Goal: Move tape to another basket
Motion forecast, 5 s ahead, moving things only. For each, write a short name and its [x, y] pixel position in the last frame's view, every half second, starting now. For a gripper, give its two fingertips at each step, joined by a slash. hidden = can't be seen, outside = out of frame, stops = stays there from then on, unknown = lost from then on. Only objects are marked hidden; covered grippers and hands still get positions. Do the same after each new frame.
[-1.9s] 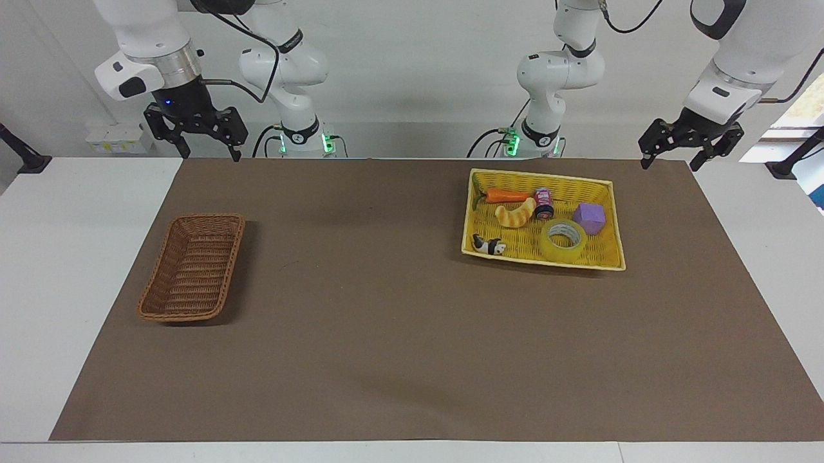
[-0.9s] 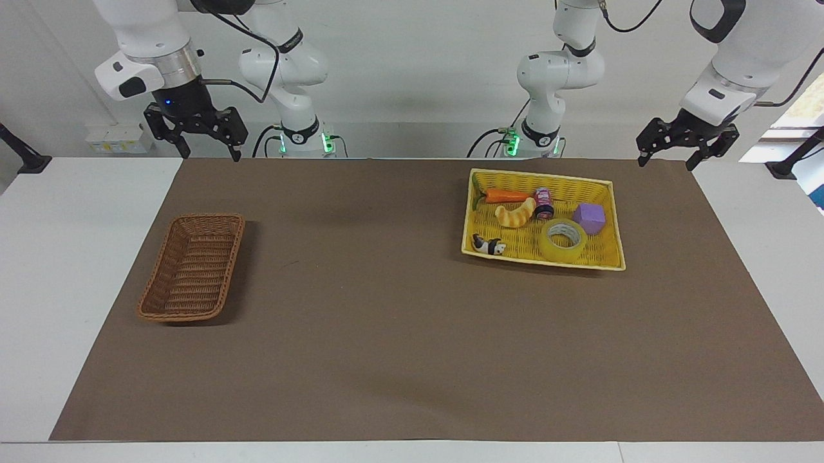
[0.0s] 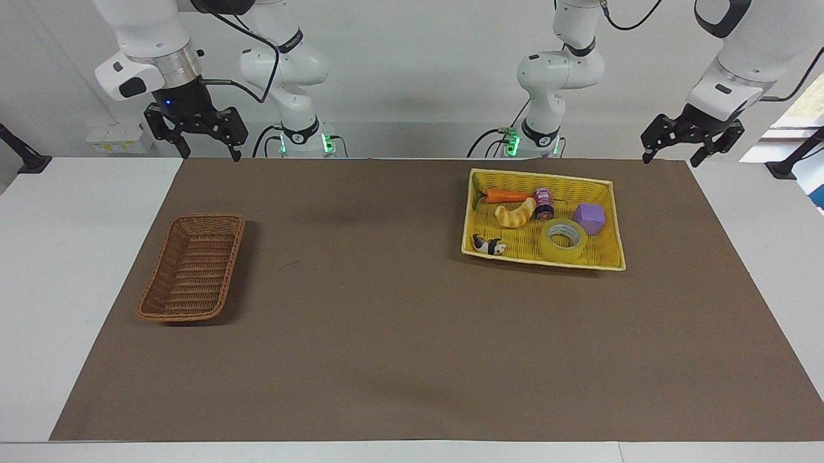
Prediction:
yellow tape roll: [563, 240] [563, 240] [563, 240] [563, 240] [563, 240] [566, 237] [581, 230] [603, 205] [613, 175] [563, 165] [507, 148]
robot's left gripper: [647, 161]/[692, 164] [645, 167]/[689, 170] [616, 215]/[656, 218] [574, 241]/[609, 244] [565, 245]/[592, 248] [576, 243]/[584, 244] [593, 238]/[601, 239] [616, 213]/[625, 214] [627, 181]/[637, 181] [581, 178]/[591, 178] [514, 161]/[523, 164]
robot's right gripper: [189, 156]/[236, 158] [189, 156]/[236, 158] [189, 156]/[236, 158] [189, 156]/[237, 158] [190, 156]/[237, 158] [190, 156]/[237, 158] [193, 156]/[240, 158] [244, 158]/[289, 154] [329, 185]/[371, 171] [405, 206]/[444, 193] [418, 208]/[453, 195]

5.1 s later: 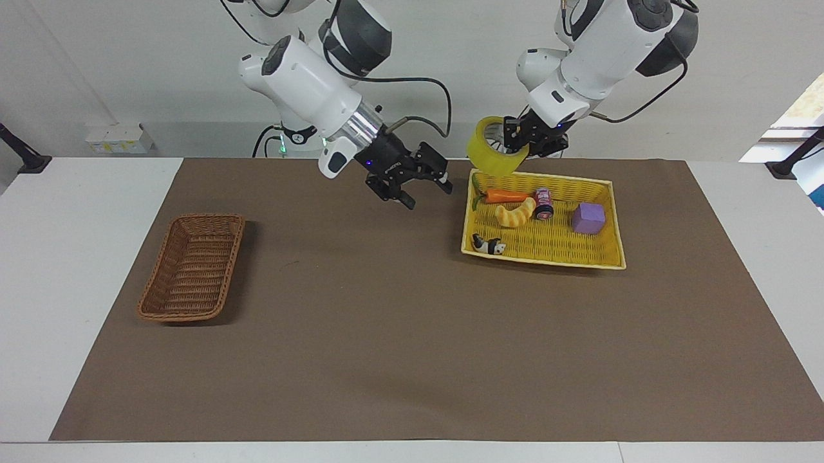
yellow tape roll: [498, 145] [484, 140] [480, 139] [475, 139] [459, 144] [449, 149] [441, 151] [379, 176] [287, 211] [217, 238] [195, 247]
robot's left gripper: [508, 159]/[517, 162] [490, 156]/[499, 159] [490, 155]/[498, 158] [482, 155]/[490, 158] [467, 158]/[475, 161] [461, 155]/[476, 160] [469, 138]/[502, 148] [527, 155]/[559, 162] [596, 173]/[635, 174] [629, 166]/[670, 165] [645, 164]/[688, 161]
robot's right gripper: [415, 205]/[449, 191] [399, 168]/[431, 146] [416, 159]/[449, 135] [431, 151]/[464, 125] [434, 150]/[461, 130] [438, 152]/[449, 146] [434, 158]/[434, 158] [385, 180]/[385, 180] [279, 213]/[279, 213] [211, 247]/[211, 247] [191, 253]/[191, 253]

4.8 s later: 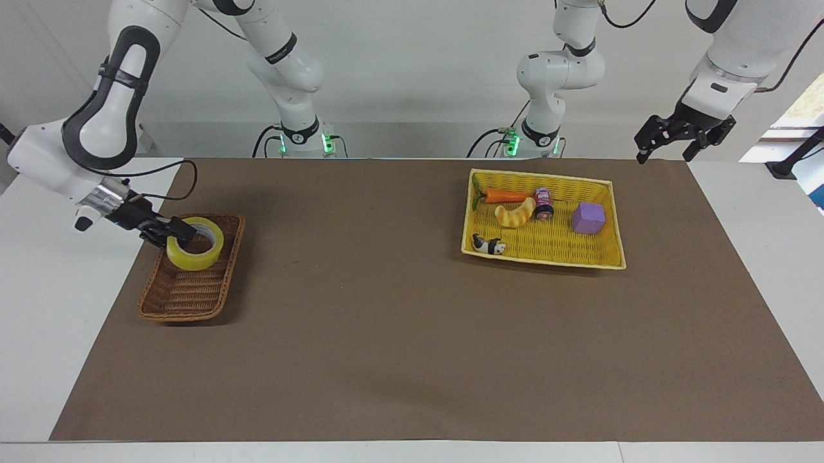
yellow tape roll: [196, 243] [195, 254] [198, 262] [196, 268] stops
robot's right gripper: [193, 249]/[193, 249] [191, 260]/[191, 260] [195, 265]/[200, 264] [161, 270]/[183, 265] [146, 273]/[183, 272] [183, 238]/[224, 243] [241, 206]/[282, 212] [209, 153]/[255, 159] [218, 153]/[265, 156] [218, 153]/[263, 156] [188, 134]/[237, 138]

